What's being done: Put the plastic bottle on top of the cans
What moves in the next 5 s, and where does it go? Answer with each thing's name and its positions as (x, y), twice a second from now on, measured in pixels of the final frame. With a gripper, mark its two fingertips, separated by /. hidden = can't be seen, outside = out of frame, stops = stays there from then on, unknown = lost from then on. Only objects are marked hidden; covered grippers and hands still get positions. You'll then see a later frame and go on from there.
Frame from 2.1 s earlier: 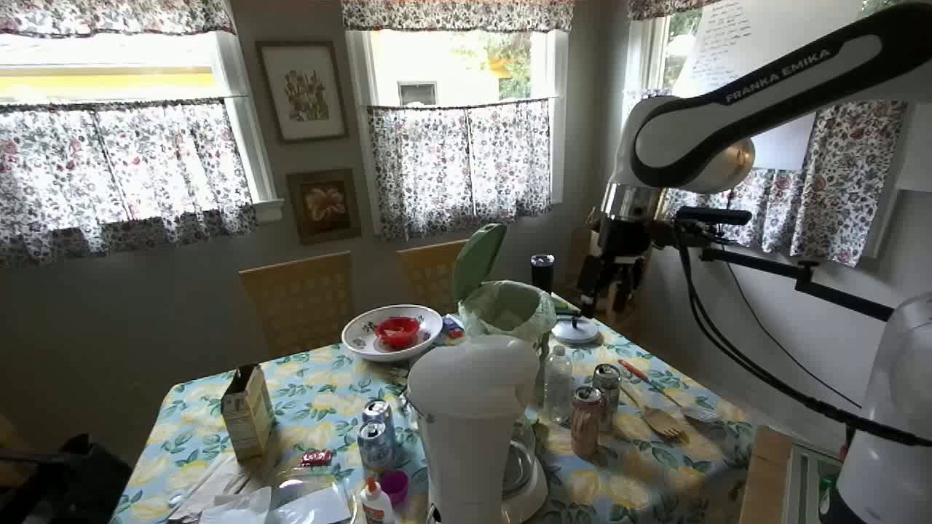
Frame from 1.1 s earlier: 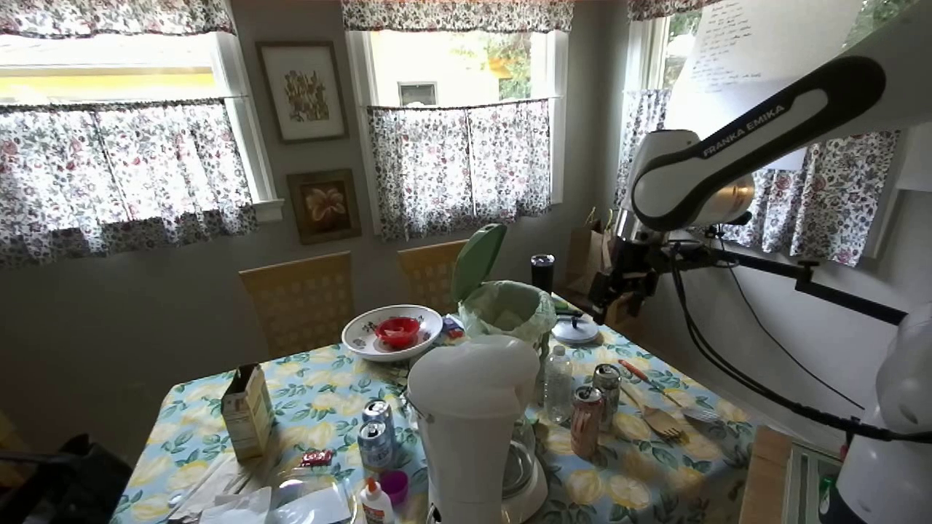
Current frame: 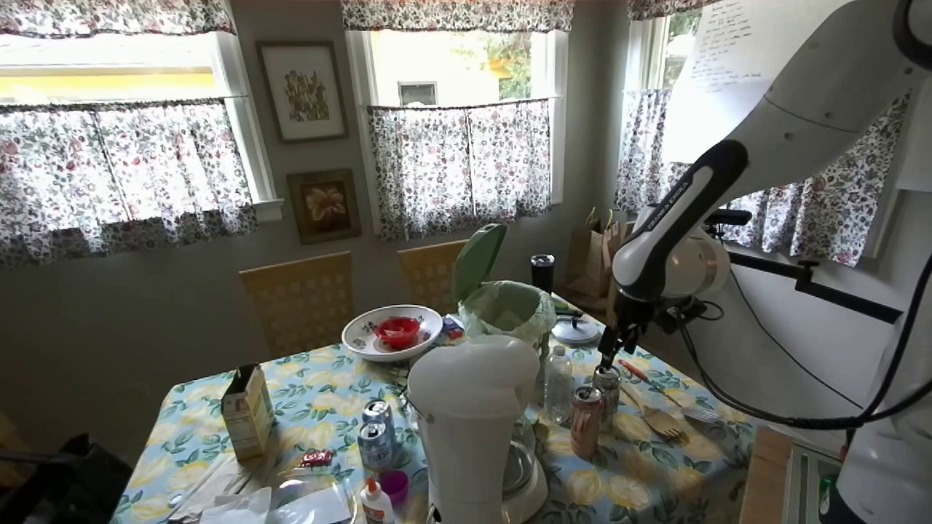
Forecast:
gripper: (628, 352)/(606, 366) (629, 360)/(609, 375) (623, 362)/(604, 376) (610, 370)/(597, 380) (605, 368)/(593, 378) (604, 369)/(592, 379) (603, 369)/(591, 379) (602, 370)/(591, 380) stops

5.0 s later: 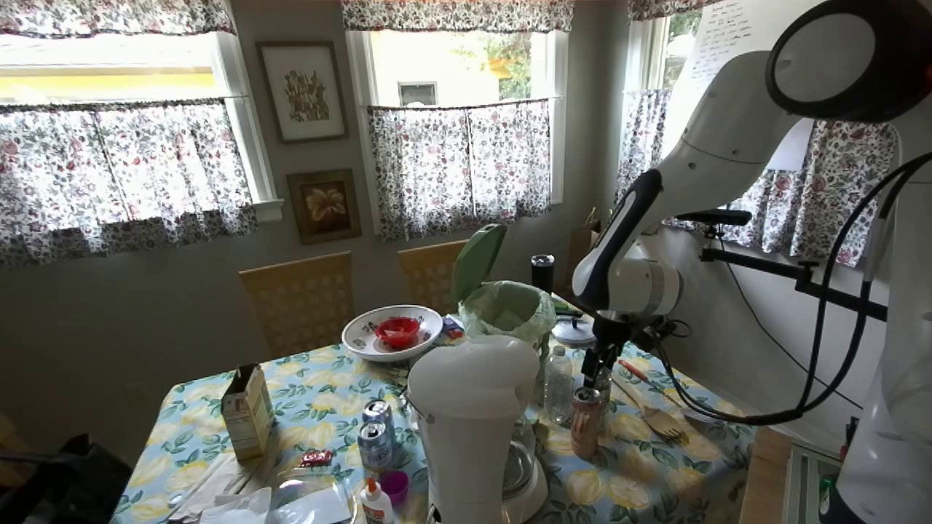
gripper: (606, 374)/(590, 387) (608, 375)/(590, 390) (610, 373)/(592, 387) (604, 356)/(586, 372) (588, 329)/(571, 344) (575, 318)/(558, 333) (577, 330)/(560, 345) (573, 342)/(561, 354) (565, 346)/(559, 352) (567, 338)/(554, 352) (561, 345)/(555, 351)

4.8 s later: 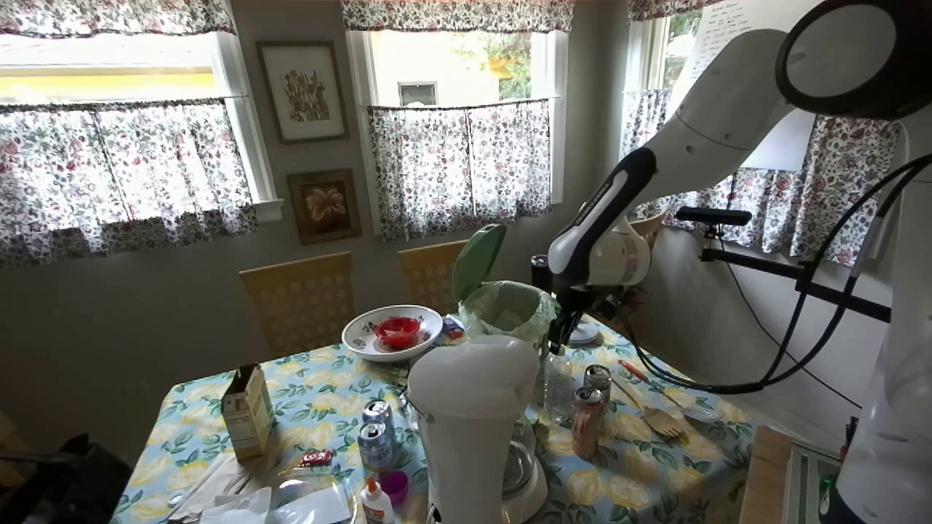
clear plastic bottle: (559, 386) (559, 386) (550, 375) (547, 359) (547, 342) (566, 339) (582, 339) (590, 338) (591, 340) (593, 343) (595, 346)
gripper: (564, 342)/(554, 352) (560, 346)/(555, 351) (556, 339)/(551, 344) (546, 317)/(541, 322) (548, 297)/(544, 302) (567, 293)/(563, 298) (583, 292)/(580, 298) (596, 291)/(593, 296) (599, 292)/(595, 297) (601, 297)/(597, 303) (602, 301)/(599, 306)

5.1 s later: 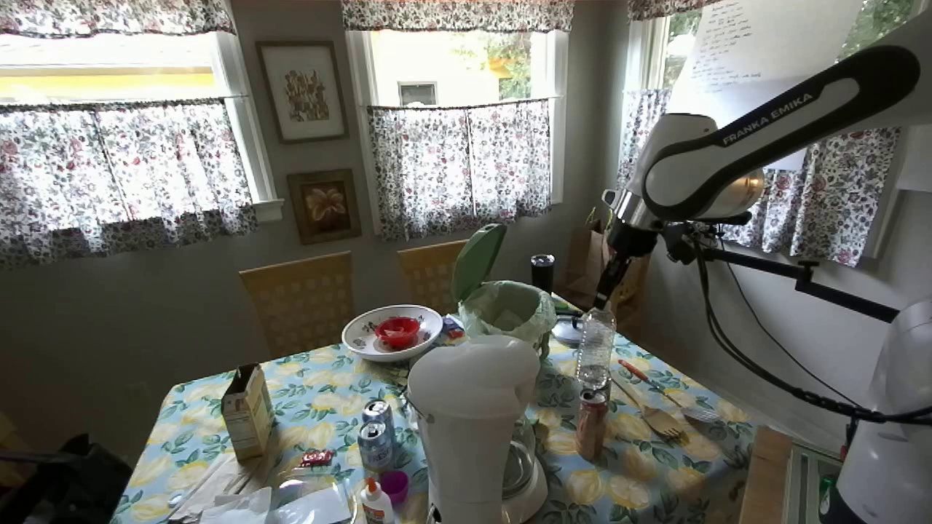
gripper: (603, 301)/(599, 306) (604, 300)/(600, 306) (605, 300)/(601, 305) (605, 300)/(601, 306) (605, 301)/(601, 306) (606, 301)/(601, 307) (610, 294)/(600, 309) (612, 290)/(600, 306) (615, 283)/(600, 297) (620, 276)/(595, 289) (629, 270)/(603, 284)

